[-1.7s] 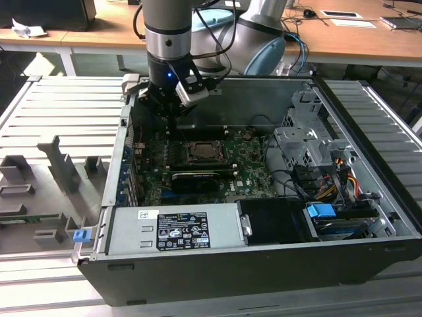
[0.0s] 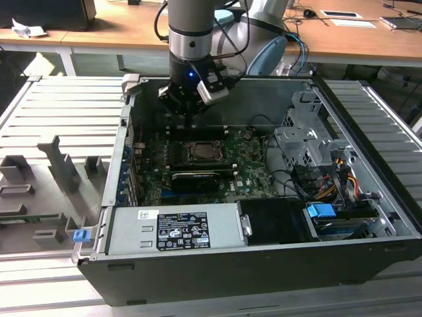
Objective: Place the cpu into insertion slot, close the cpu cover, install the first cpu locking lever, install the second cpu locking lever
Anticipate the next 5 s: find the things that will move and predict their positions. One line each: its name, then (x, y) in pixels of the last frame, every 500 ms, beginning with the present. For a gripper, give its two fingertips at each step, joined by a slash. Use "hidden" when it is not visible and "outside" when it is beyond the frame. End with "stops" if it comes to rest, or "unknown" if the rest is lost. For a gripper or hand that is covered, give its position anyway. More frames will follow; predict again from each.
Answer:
metal cpu locking lever: (190, 133) (193, 134) (197, 135) (200, 136) (201, 136) (201, 136) (202, 137) (202, 138) (203, 140) stops
gripper: (185, 128)/(184, 128) (197, 130)/(196, 130) (202, 130)/(201, 130) (202, 131)/(202, 131) (202, 132)/(202, 132) (202, 134)/(202, 134) (202, 135)/(202, 135) (204, 135)/(204, 135) (206, 136)/(206, 136) (209, 141)/(209, 141) (209, 141)/(209, 141)

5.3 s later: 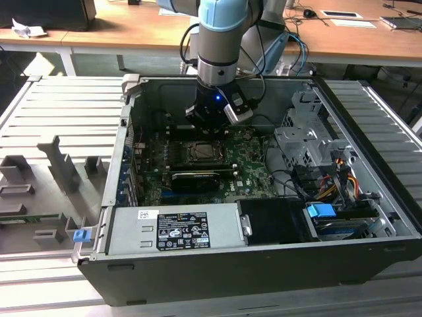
gripper: (210, 142)/(209, 142) (209, 142)/(209, 142) (209, 141)/(209, 142) (210, 140)/(209, 140) (210, 138)/(209, 138) (210, 139)/(210, 139) (210, 139)/(210, 139) (210, 140)/(210, 140) (210, 137)/(210, 137) (211, 132)/(211, 132) (211, 131)/(211, 131)

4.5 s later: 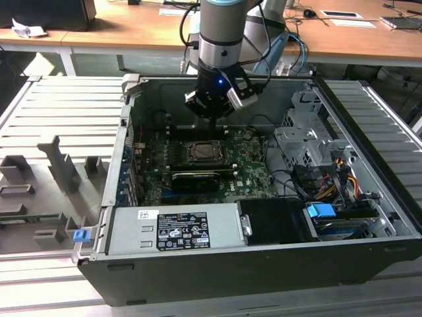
gripper: (211, 132)/(211, 132) (211, 131)/(211, 131) (211, 132)/(211, 132) (211, 133)/(211, 133) (212, 134)/(211, 134) (212, 136)/(212, 136) (213, 145)/(213, 145) (214, 151)/(214, 151) (214, 153)/(214, 153) (213, 158)/(213, 158) (201, 159)/(201, 159)

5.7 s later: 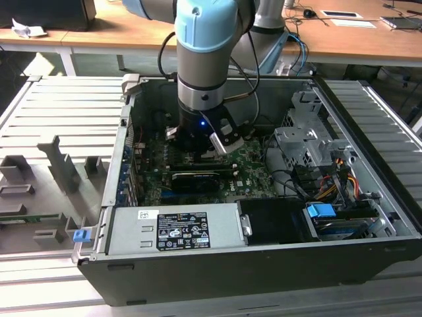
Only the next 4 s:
metal cpu locking lever: (210, 154) (209, 155) (208, 156) (207, 157) (206, 158) (206, 160) stops
gripper: (197, 163)/(197, 163) (193, 163)/(193, 163) (191, 162)/(191, 162) (190, 162)/(190, 162) stops

